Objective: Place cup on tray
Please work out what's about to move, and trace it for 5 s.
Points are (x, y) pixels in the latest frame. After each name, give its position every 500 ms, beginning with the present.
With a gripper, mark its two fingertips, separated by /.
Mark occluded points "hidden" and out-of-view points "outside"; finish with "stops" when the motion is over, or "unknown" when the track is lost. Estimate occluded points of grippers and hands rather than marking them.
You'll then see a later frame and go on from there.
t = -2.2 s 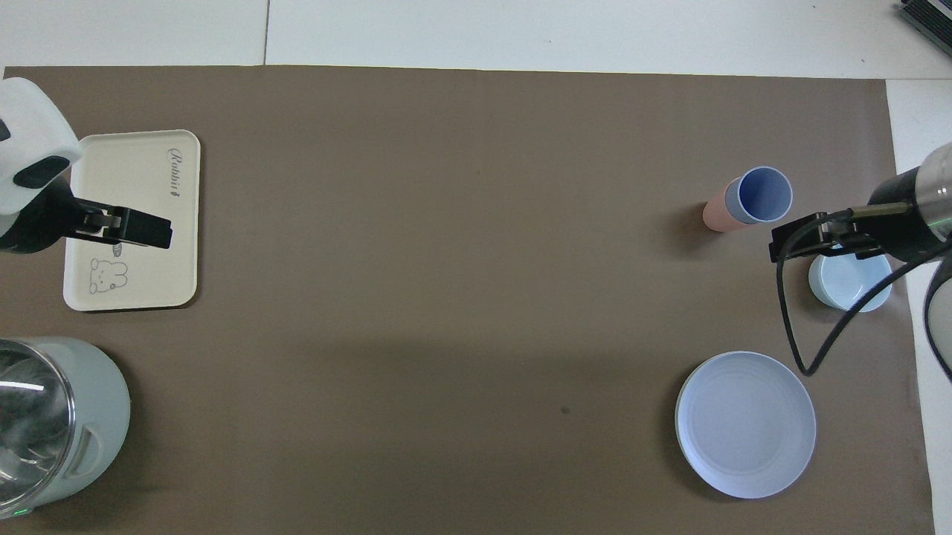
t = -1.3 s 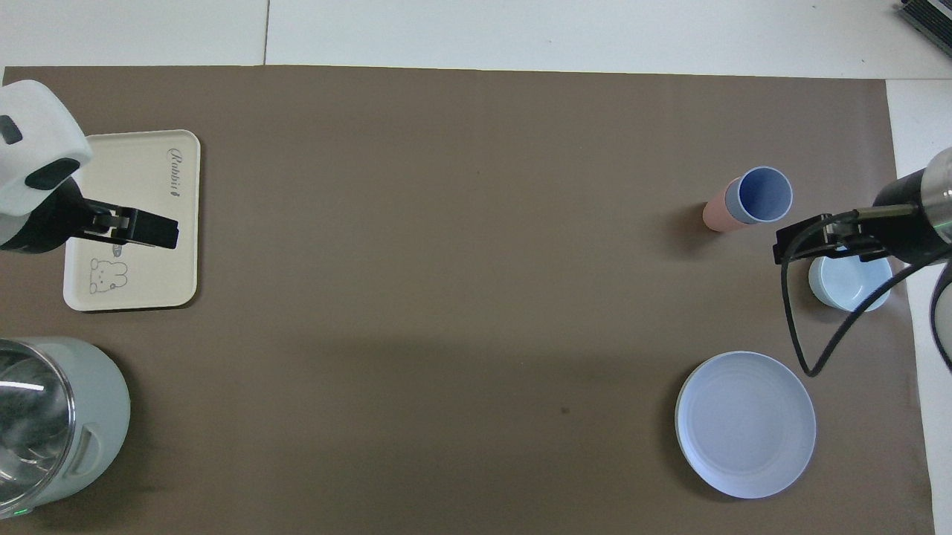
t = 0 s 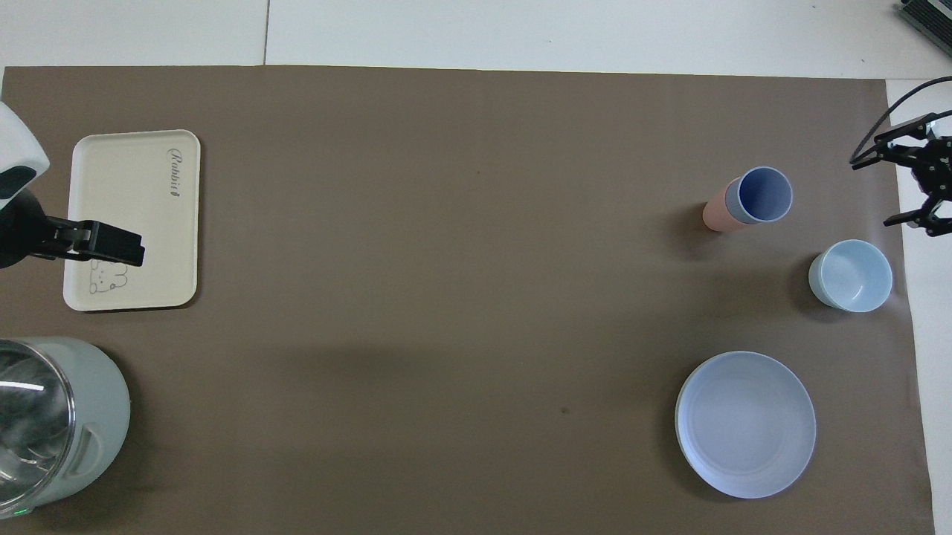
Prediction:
blue cup: (753, 199) (753, 199) (753, 199) (753, 199) (753, 199) (753, 199) (747, 195) (740, 199) (712, 196) (638, 199) (515, 213)
pink cup: (738, 205) (738, 205) (738, 205) (738, 205) (738, 205) (738, 205) (732, 201) (728, 204) (698, 202) (632, 204) (517, 218)
robot's left gripper: (135, 255)/(54, 250) (105, 250)/(23, 241) (115, 252)/(34, 242) (115, 252)/(34, 242) (116, 252)/(35, 242) (116, 252)/(35, 242) (117, 252)/(35, 242) (117, 253)/(36, 242) (117, 253)/(36, 242) (117, 253)/(36, 242) (123, 237)/(40, 235)
robot's right gripper: (887, 217)/(858, 166) (828, 215)/(810, 168) (775, 211)/(764, 163) (767, 227)/(754, 178) (755, 234)/(744, 184) (747, 224)/(741, 174) (729, 228)/(723, 181) (719, 227)/(714, 185) (692, 228)/(687, 184) (598, 238)/(591, 187) (486, 262)/(483, 209)

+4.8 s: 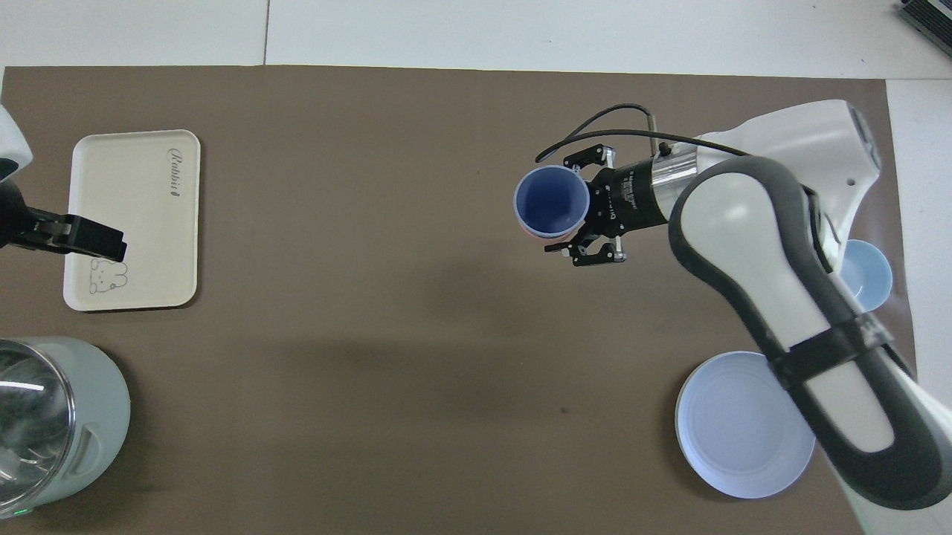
blue cup: (552, 202) (449, 231) (429, 245) (430, 244) (434, 241) (442, 235) (437, 225) (354, 230) (228, 223) (76, 211) (73, 203)
pink cup: (552, 208) (456, 236) (438, 248) (439, 248) (443, 244) (453, 239) (488, 221) (542, 198) (609, 198) (688, 211) (710, 206)
robot's left gripper: (117, 249)/(36, 240) (231, 196)/(155, 215) (381, 226)/(312, 256) (414, 232)/(353, 263) (407, 249)/(400, 253) (413, 245)/(410, 247) (409, 238)/(406, 240) (311, 246)/(308, 248) (156, 221)/(153, 223) (13, 217)/(10, 218) (36, 208)/(33, 209)
robot's right gripper: (523, 253)/(518, 201) (453, 279)/(450, 225) (451, 281)/(447, 227) (451, 280)/(447, 226) (455, 278)/(451, 224) (463, 271)/(460, 217) (491, 258)/(490, 204) (541, 231)/(545, 180) (620, 238)/(624, 191) (679, 240)/(684, 197) (696, 229)/(704, 188)

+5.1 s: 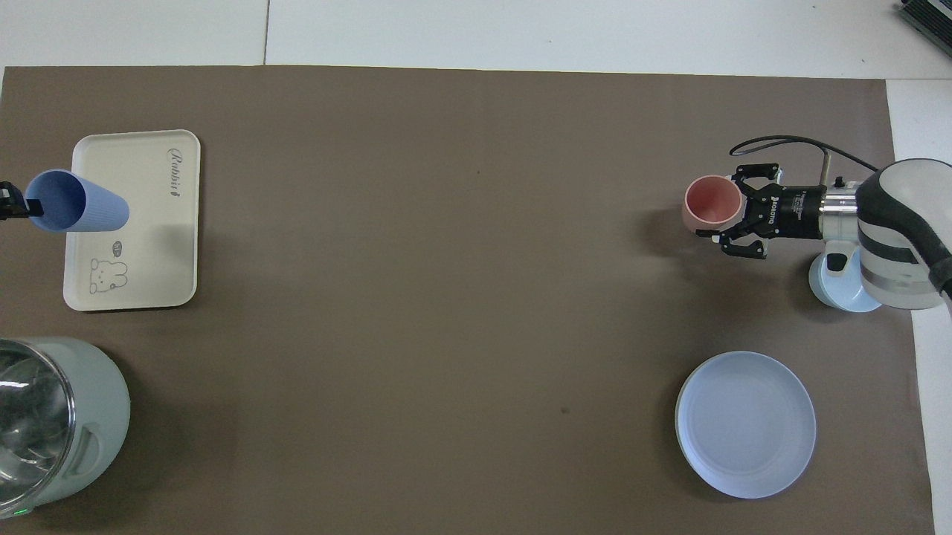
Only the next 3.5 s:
blue cup: (76, 202) (104, 206) (117, 207) stops
pink cup: (712, 205) (725, 192) (734, 190) stops
robot's left gripper: (41, 208)/(39, 209) (71, 207)/(69, 208) (89, 201)/(64, 209) (79, 185)/(25, 196) (106, 212)/(36, 209) (142, 248)/(66, 241) (133, 257)/(54, 250) (135, 255)/(57, 247)
robot's right gripper: (696, 226)/(705, 184) (706, 219)/(720, 173) (729, 214)/(746, 165) (769, 217)/(765, 168) (822, 232)/(778, 206) (832, 242)/(774, 231) (823, 243)/(755, 241) (879, 231)/(800, 230)

